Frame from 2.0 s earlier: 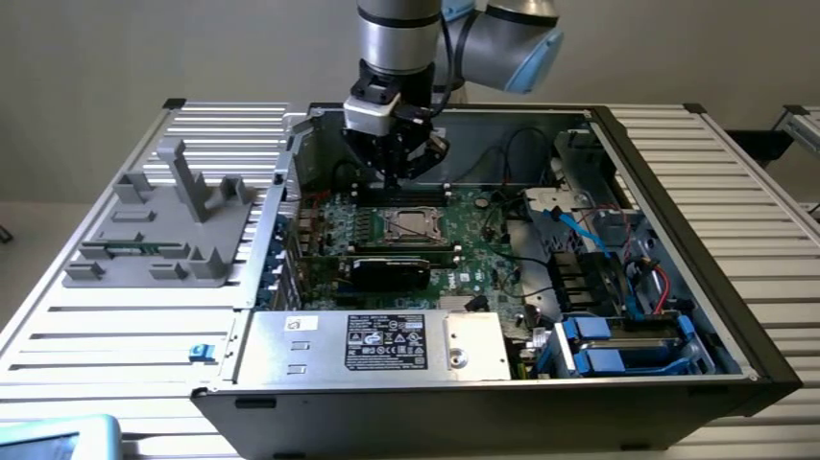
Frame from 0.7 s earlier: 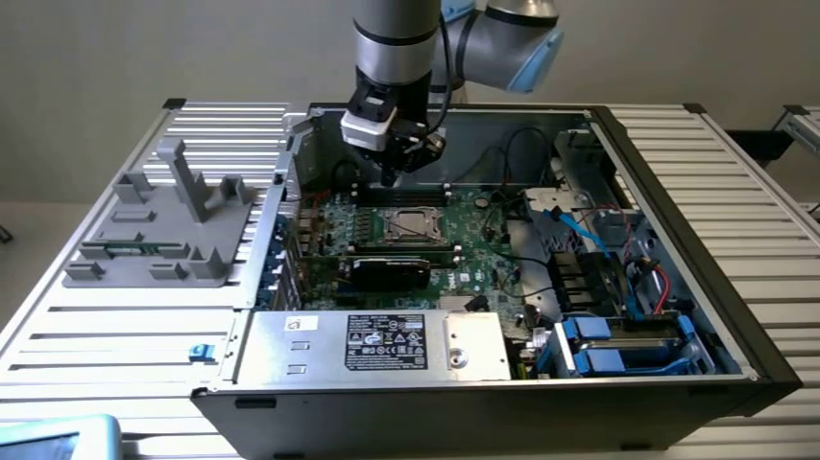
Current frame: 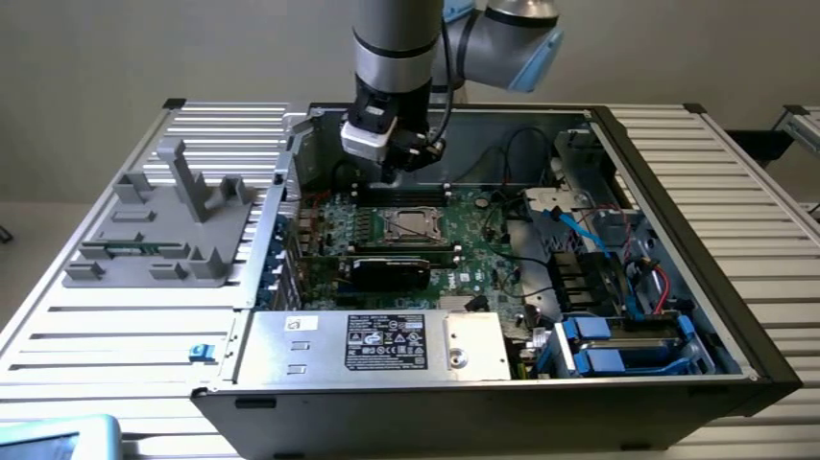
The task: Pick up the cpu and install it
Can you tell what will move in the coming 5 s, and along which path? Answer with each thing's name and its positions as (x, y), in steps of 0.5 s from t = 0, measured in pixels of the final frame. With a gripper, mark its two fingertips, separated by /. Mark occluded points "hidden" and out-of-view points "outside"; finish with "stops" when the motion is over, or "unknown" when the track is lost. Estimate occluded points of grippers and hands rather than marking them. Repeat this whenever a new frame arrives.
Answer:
gripper: (389, 179)/(390, 180) (389, 178)/(390, 179) (389, 182)/(390, 182) (389, 184)/(390, 184) (389, 187)/(390, 187) (389, 192)/(390, 192) (389, 198)/(390, 199) (390, 205)/(390, 205) (390, 212)/(391, 212) (390, 217)/(391, 217) (389, 221)/(390, 221)

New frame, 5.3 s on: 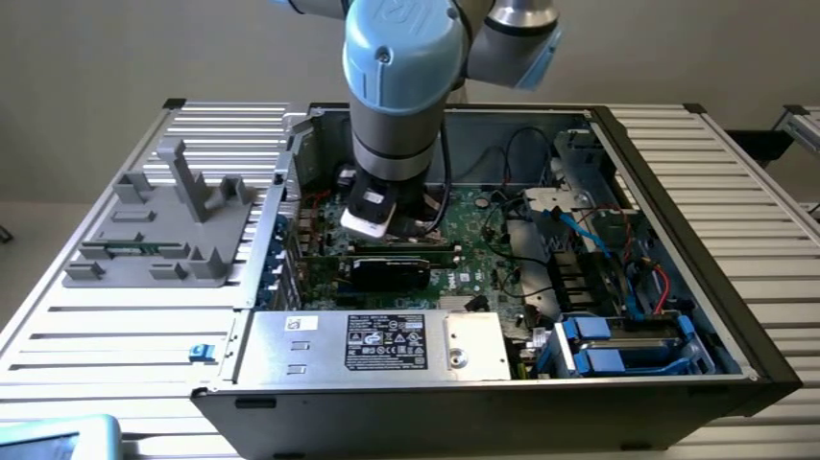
gripper: (388, 222)/(389, 222) (384, 224)/(385, 224) (383, 226)/(384, 227) (383, 230)/(383, 230) (382, 234)/(383, 234) (380, 237)/(381, 237) stops

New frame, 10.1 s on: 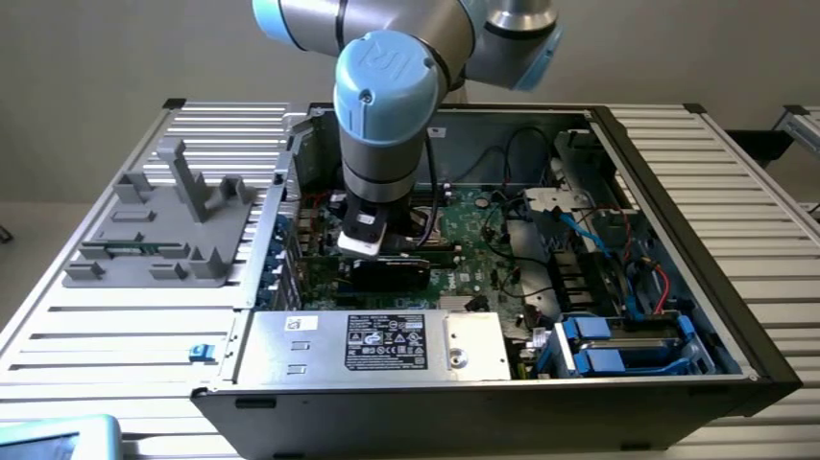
gripper: (376, 240)/(377, 240) (376, 240)/(377, 241) (376, 241)/(377, 241) (376, 232)/(377, 232) (376, 221)/(376, 221) (376, 209)/(377, 209) (376, 208)/(377, 208) (376, 211)/(377, 212) (377, 212)/(378, 212) (378, 205)/(379, 205) (379, 201)/(379, 201)

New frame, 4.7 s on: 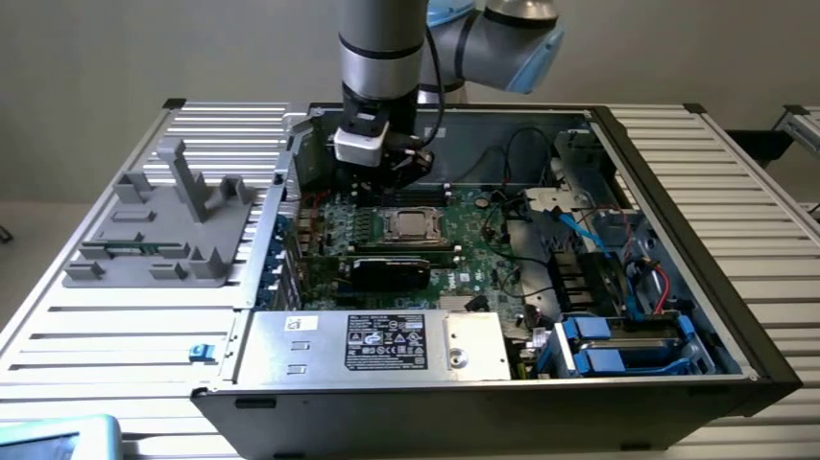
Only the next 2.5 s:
gripper: (378, 202)/(379, 202) (380, 201)/(381, 201) (387, 201)/(388, 201) (394, 201)/(395, 201) stops

